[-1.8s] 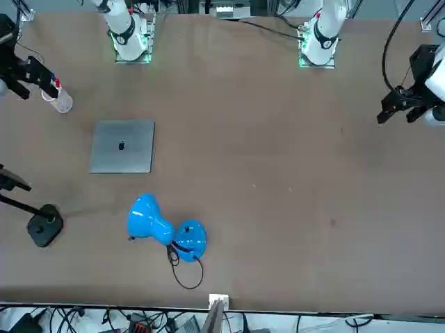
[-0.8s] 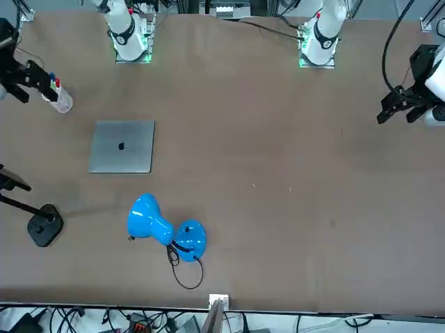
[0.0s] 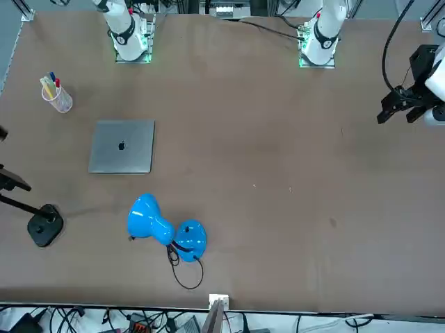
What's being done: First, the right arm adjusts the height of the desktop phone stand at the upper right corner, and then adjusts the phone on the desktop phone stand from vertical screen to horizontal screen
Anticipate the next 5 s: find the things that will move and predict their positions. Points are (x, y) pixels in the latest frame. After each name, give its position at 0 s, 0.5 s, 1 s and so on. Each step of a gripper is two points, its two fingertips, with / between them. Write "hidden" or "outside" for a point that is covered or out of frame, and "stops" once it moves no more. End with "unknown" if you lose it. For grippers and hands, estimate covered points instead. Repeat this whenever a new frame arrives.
black smartphone: (13, 177) (13, 177) (13, 177) (13, 177) (13, 177) (13, 177) (13, 178) (13, 180) (15, 181) (20, 183) (23, 183)
left gripper: (4, 137)/(0, 137) outside outside outside outside outside outside outside outside (9, 197)/(4, 208) (13, 198)/(8, 208)

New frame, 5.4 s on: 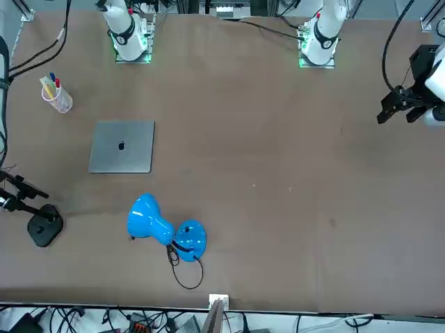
left gripper: (16, 198)/(10, 210) (17, 198)/(11, 210) (17, 198)/(12, 209) (19, 194)/(10, 200) (48, 194)/(26, 196) (50, 191)/(29, 201) (42, 187)/(31, 203) (37, 184)/(27, 199) (34, 182)/(24, 197) (32, 181)/(21, 195) (31, 180)/(20, 194)

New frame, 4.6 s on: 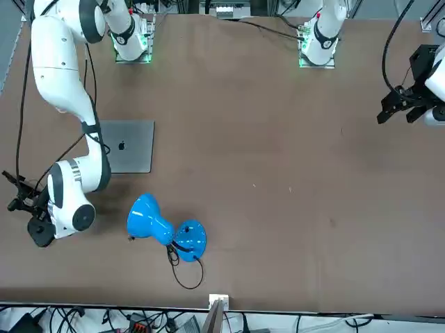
left gripper: (32, 180)/(21, 195) (31, 180)/(20, 194) (29, 182)/(22, 191) (29, 182)/(22, 191) (31, 184)/(23, 192) (33, 185)/(24, 194) (34, 187)/(23, 192) stops

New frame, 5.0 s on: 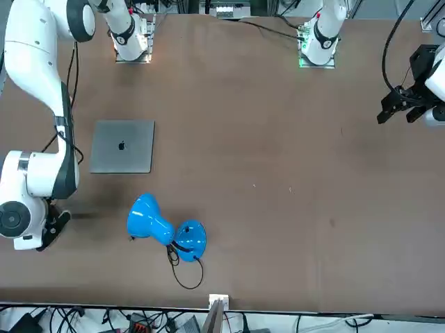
left gripper: (35, 190)/(21, 187) (35, 191)/(21, 186) (34, 191)/(22, 184) (33, 192)/(23, 183) (32, 192)/(23, 183) (32, 194)/(24, 181) (32, 197)/(28, 181) (30, 199)/(40, 186) (25, 198)/(50, 193) (10, 184)/(40, 176) (2, 153)/(35, 146)

